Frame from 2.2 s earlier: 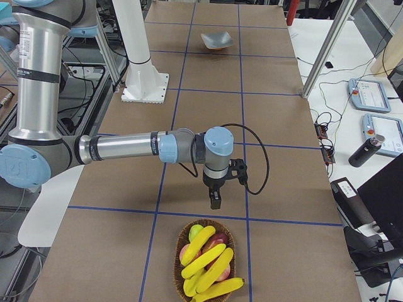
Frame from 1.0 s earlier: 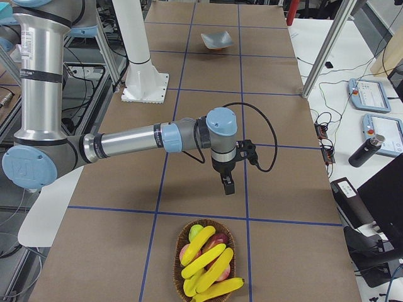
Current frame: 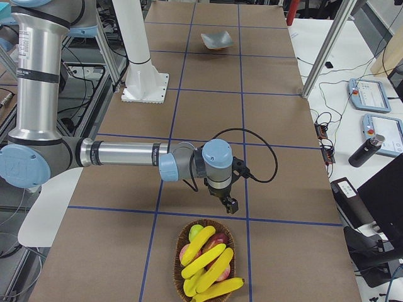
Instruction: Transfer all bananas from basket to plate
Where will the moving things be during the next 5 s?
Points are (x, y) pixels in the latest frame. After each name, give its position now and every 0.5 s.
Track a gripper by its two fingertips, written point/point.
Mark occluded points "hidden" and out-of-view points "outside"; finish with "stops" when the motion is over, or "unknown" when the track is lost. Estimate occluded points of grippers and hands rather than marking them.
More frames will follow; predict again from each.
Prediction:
yellow banana: (197, 244) (197, 244) (197, 245) (197, 244) (200, 244) (211, 234) (238, 208) (255, 169) (255, 115) (245, 77) (239, 56)
robot's right gripper: (213, 194)/(229, 211) (203, 215)/(221, 229) (197, 225)/(214, 239) (197, 230)/(210, 242) (201, 232)/(209, 238) (214, 226)/(222, 233) (245, 205)/(253, 213) (264, 159)/(270, 166) (260, 107)/(262, 114) (250, 71)/(249, 78) (239, 51)/(238, 58)

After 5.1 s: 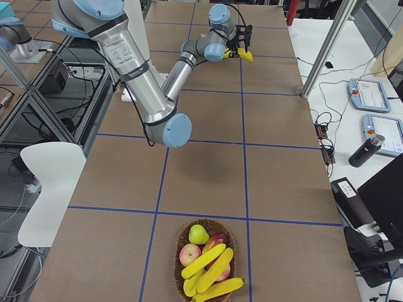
yellow banana: (238, 53) (236, 47) (234, 41) (230, 35) (227, 31) (225, 30) (224, 28) (223, 27) (220, 27) (215, 27) (214, 29)
robot's left gripper: outside (240, 3)/(238, 0) (232, 17)/(229, 13) (225, 24)/(220, 20) (219, 29)/(213, 24) (214, 31)/(208, 26) (211, 32)/(208, 30) (210, 31)/(208, 29) (211, 33)/(208, 31) (209, 29)/(208, 28) (208, 30)/(208, 30)
robot's right gripper: (238, 49)/(237, 56) (236, 41)/(234, 48) (234, 37)/(233, 44) (229, 31)/(228, 39) (226, 27)/(226, 34) (225, 25)/(225, 33) (224, 24)/(223, 32) (224, 22)/(223, 33) (226, 24)/(225, 41) (236, 54)/(236, 69) (242, 84)/(244, 99)

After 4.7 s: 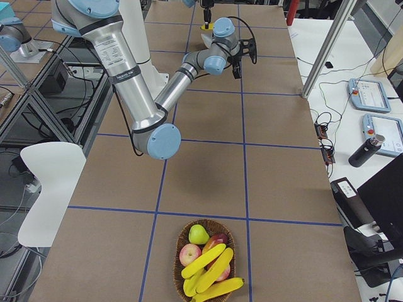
yellow banana: (213, 26) (214, 30) (217, 34) (219, 37) stops
robot's left gripper: (209, 29)/(208, 28) (208, 32)/(207, 33) (208, 36)/(208, 38) (211, 36)/(210, 38) (216, 27)/(214, 31) (218, 20)/(217, 23) stops
robot's right gripper: (239, 63)/(240, 79) (243, 92)/(246, 107) (242, 119)/(249, 135) (239, 145)/(249, 162) (235, 171)/(248, 189) (221, 204)/(235, 224) (203, 228)/(214, 251) (200, 246)/(210, 269) (199, 248)/(208, 268) (198, 250)/(206, 268) (200, 252)/(206, 266)

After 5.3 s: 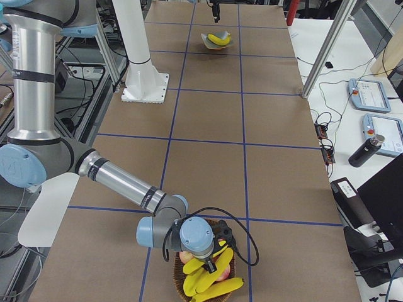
yellow banana: (205, 257) (227, 235) (248, 213) (253, 167) (254, 115) (254, 66) (243, 55) (233, 44) (225, 36) (223, 35) (222, 35)
robot's left gripper: (220, 19)/(218, 22) (220, 19)/(218, 22) (220, 20)/(218, 22) (221, 20)/(219, 23) (229, 22)/(228, 22) (233, 24)/(231, 21) (229, 29)/(226, 24) (223, 33)/(218, 27) (216, 37)/(210, 30) (212, 38)/(207, 32) (210, 39)/(207, 35)
robot's right gripper: (205, 251)/(209, 261) (217, 239)/(222, 249) (245, 210)/(250, 220) (263, 157)/(267, 166) (261, 99)/(262, 107) (249, 62)/(249, 70) (234, 44)/(234, 52) (225, 35)/(224, 42) (223, 32)/(222, 40) (222, 31)/(222, 39) (223, 28)/(222, 38)

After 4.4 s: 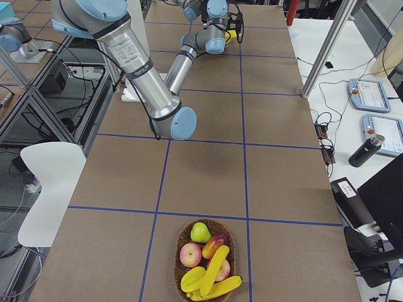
yellow banana: (224, 35) (222, 35) (221, 35) (219, 35) (219, 35) (218, 35) (218, 36) (217, 39) stops
robot's left gripper: (213, 38)/(207, 31) (210, 39)/(207, 35) (210, 40)/(208, 37) (212, 39)/(210, 37) (212, 34)/(209, 34) (210, 32)/(206, 32) (213, 34)/(209, 35) (216, 34)/(209, 36) (221, 27)/(212, 30) (226, 18)/(219, 21) (227, 17)/(221, 20)
robot's right gripper: (222, 31)/(222, 39) (223, 30)/(222, 38) (227, 23)/(226, 41) (239, 41)/(238, 59) (248, 76)/(248, 92) (251, 95)/(253, 112) (253, 98)/(255, 115) (254, 99)/(256, 115) (255, 102)/(257, 119) (250, 133)/(257, 151) (239, 185)/(253, 204)

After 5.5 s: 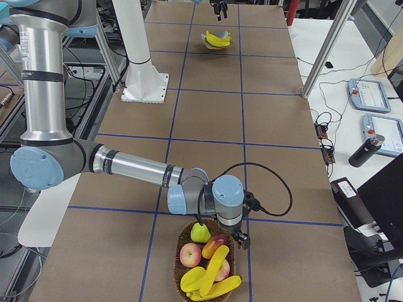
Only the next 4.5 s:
yellow banana: (213, 270) (213, 270) (213, 270) (212, 270) (220, 263) (238, 248) (258, 212) (266, 159) (256, 112) (247, 79)
robot's left gripper: (227, 17)/(221, 20) (227, 17)/(221, 19) (227, 16)/(221, 18) (226, 16)/(221, 18) (226, 16)/(221, 18) (226, 16)/(221, 18) (226, 17)/(221, 18) (227, 17)/(222, 18) (231, 18)/(227, 18) (236, 22)/(233, 20)
robot's right gripper: (222, 228)/(240, 245) (208, 249)/(226, 267) (206, 250)/(224, 267) (212, 251)/(224, 262) (220, 249)/(229, 256) (240, 233)/(249, 240) (265, 200)/(273, 207) (273, 150)/(278, 157) (261, 101)/(262, 109) (250, 67)/(249, 75)

